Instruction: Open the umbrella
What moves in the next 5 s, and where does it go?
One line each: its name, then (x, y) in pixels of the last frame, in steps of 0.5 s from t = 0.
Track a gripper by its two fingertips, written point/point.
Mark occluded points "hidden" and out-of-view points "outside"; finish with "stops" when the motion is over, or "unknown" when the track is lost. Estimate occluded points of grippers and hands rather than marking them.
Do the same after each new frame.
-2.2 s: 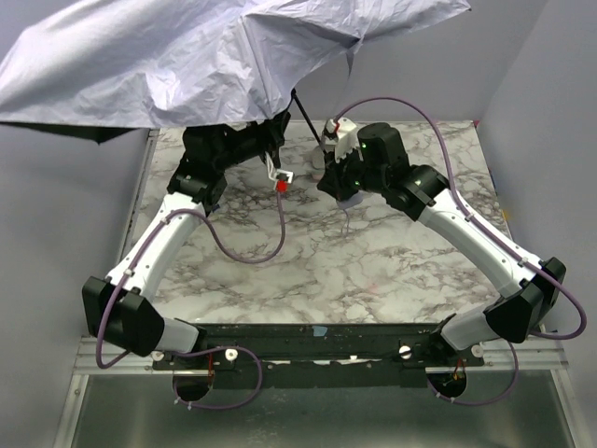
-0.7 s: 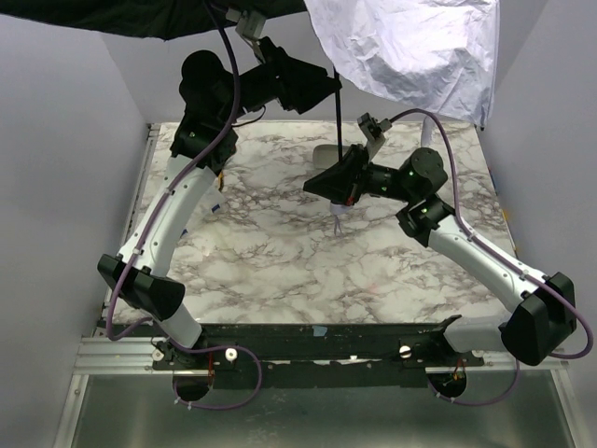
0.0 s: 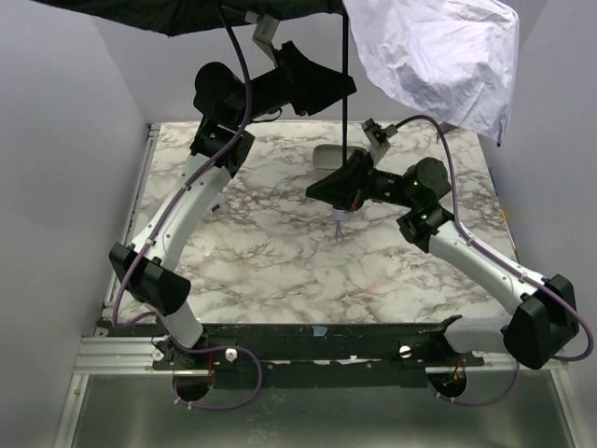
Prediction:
lavender umbrella with black lining: (340, 28) (328, 32) (334, 45) (345, 63) (328, 56) (319, 54) (324, 61) (340, 70) (381, 87) (410, 100) (412, 105)
robot's left gripper: (352, 80)/(354, 83) (333, 98)/(333, 98) (314, 143)/(315, 143) (320, 132)/(320, 132) (298, 122)/(299, 123) (308, 117)/(309, 117) (312, 130)/(313, 130) (299, 130)/(300, 130) (304, 120)/(305, 120) (318, 132)/(319, 133) (319, 141)/(319, 141)
robot's right gripper: (307, 190)/(307, 189) (313, 204)/(320, 183) (341, 207)/(353, 191) (343, 115)/(353, 107) (420, 64)/(430, 61) (375, 91)/(382, 86) (360, 62)/(367, 57) (410, 41)/(417, 37) (356, 78)/(370, 63) (326, 38)/(336, 31) outside

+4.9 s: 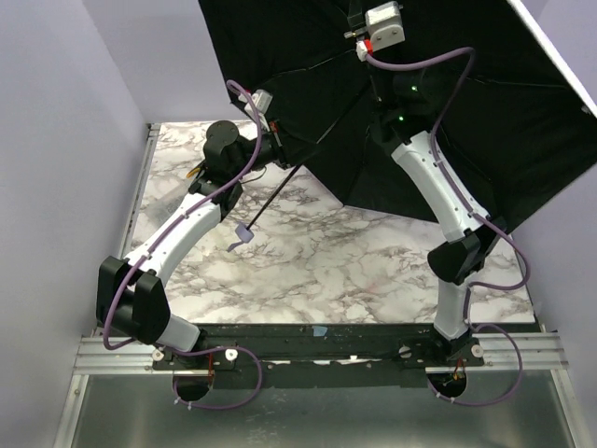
lavender umbrella with black lining: (410, 105) (420, 105) (406, 94) (391, 81) (382, 72) (401, 99) (396, 137) (382, 155) (367, 161) (355, 171) (343, 179)
robot's left gripper: (318, 143)/(319, 144) (325, 113)/(326, 114) (330, 90)/(330, 90) (331, 97)/(331, 97) (325, 109)/(331, 114) (277, 139)/(294, 148) (235, 160)/(258, 170) (217, 182)/(243, 202) (200, 190)/(227, 212) (191, 236)/(221, 261) (156, 265)/(193, 280)
robot's right gripper: outside (305, 62)/(315, 49) (327, 81)/(347, 69) (343, 58)/(356, 60) (358, 66)/(359, 66) (391, 109)/(392, 109) (396, 133)/(397, 133) (383, 164)/(388, 163) (366, 190)/(391, 182) (371, 230)/(397, 207) (405, 269)/(430, 237)

